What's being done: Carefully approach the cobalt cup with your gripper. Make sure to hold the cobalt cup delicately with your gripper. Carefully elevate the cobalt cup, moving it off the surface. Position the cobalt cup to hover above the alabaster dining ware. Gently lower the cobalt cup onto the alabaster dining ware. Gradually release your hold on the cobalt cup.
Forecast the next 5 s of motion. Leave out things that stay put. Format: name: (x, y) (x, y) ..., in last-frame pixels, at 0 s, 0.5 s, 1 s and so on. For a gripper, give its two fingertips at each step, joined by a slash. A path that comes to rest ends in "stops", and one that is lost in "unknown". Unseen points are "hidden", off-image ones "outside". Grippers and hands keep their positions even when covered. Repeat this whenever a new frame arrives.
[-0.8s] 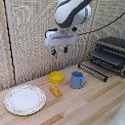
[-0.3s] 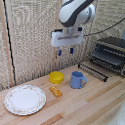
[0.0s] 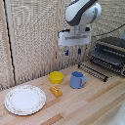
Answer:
blue cup: (78, 80) (78, 80) (78, 80) (78, 80) (77, 80) (77, 80) (76, 79) (79, 65) (69, 63) (59, 60) (45, 67)
gripper: (80, 53)/(69, 54) (88, 57)/(77, 58) (90, 64)/(79, 65) (92, 72)/(81, 73) (88, 75)/(78, 76) (85, 78)/(78, 79) (82, 76)/(82, 76) (85, 63)/(85, 63) (79, 56)/(78, 56) (66, 57)/(65, 57) (51, 61)/(51, 62)

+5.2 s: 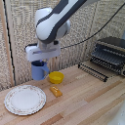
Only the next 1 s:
blue cup: (39, 70) (29, 86) (25, 93)
gripper: (45, 66)/(45, 66) (35, 81)/(34, 81) (29, 90)/(29, 90)

